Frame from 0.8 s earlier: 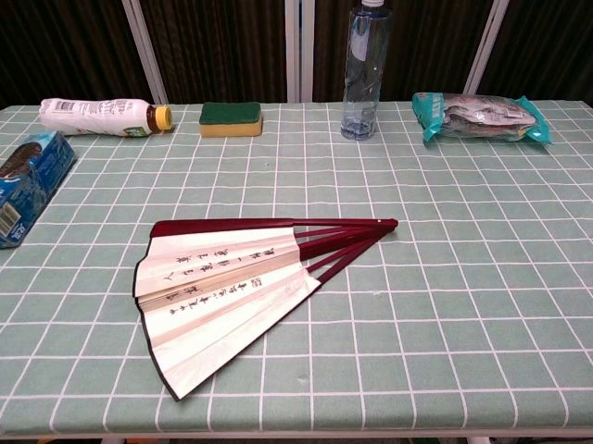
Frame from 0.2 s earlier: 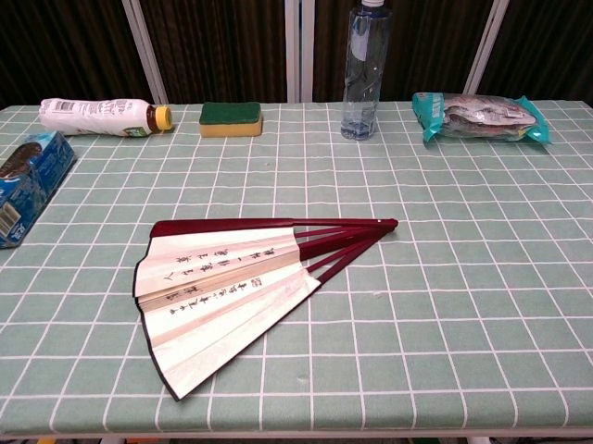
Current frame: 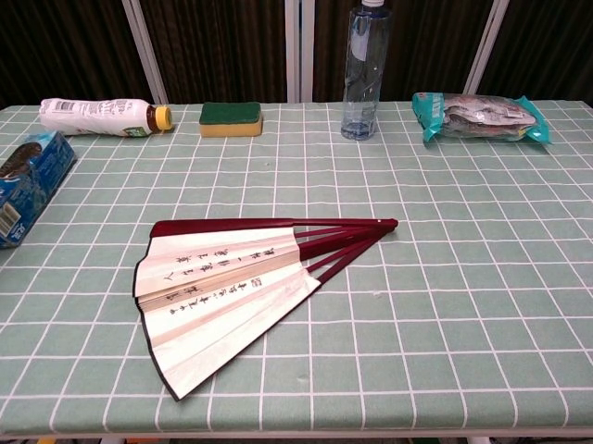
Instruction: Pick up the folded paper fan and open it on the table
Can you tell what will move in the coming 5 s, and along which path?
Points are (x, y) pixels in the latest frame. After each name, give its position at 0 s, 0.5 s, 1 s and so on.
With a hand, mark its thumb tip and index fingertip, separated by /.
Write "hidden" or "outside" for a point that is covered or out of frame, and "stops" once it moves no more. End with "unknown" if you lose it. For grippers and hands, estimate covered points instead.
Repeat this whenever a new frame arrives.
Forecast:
folding paper fan: (233, 285) (233, 285) (233, 285) (233, 285) (233, 285) (229, 288) (208, 239) (184, 109) (180, 46) (205, 35) (218, 27)
left robot hand: outside (148, 166)/(188, 115) (205, 201)/(238, 165) (252, 232)/(277, 207) (258, 241)/(278, 219) (258, 241)/(267, 221) (245, 189)/(248, 170) outside outside outside outside
right robot hand: outside outside outside outside outside outside outside (560, 148)/(498, 81) (463, 120)/(410, 66) (342, 90)/(317, 43) (295, 51)/(303, 34)

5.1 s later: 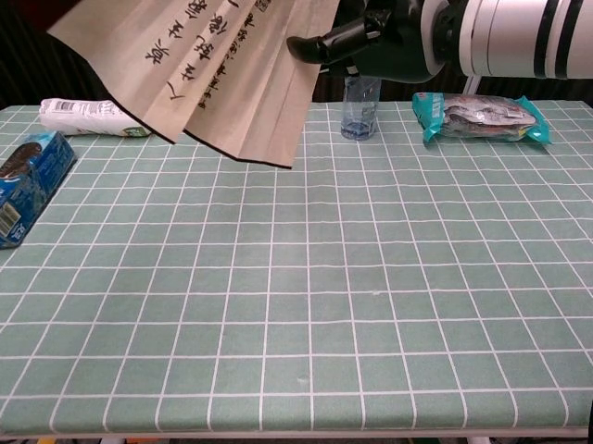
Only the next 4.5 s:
folding paper fan: (220, 26) (246, 48) (272, 72) (293, 90) (306, 104) (308, 133) (300, 188) (306, 215) (310, 231) (310, 231)
left robot hand: outside (172, 0)/(163, 0) (174, 46)/(167, 23) (179, 95)/(177, 62) (185, 119)/(185, 96) (193, 159)/(201, 133) (201, 221)/(256, 147) (229, 247)/(287, 156) (197, 216)/(244, 112) (123, 147)/(153, 39)
right robot hand: (289, 43)/(304, 33) (351, 35)/(368, 23) (416, 43)/(425, 22) (462, 58)/(453, 30) (482, 76)/(461, 48) (508, 99)/(481, 79) (528, 142)/(496, 113) (562, 161)/(554, 101) (582, 173)/(589, 94) outside

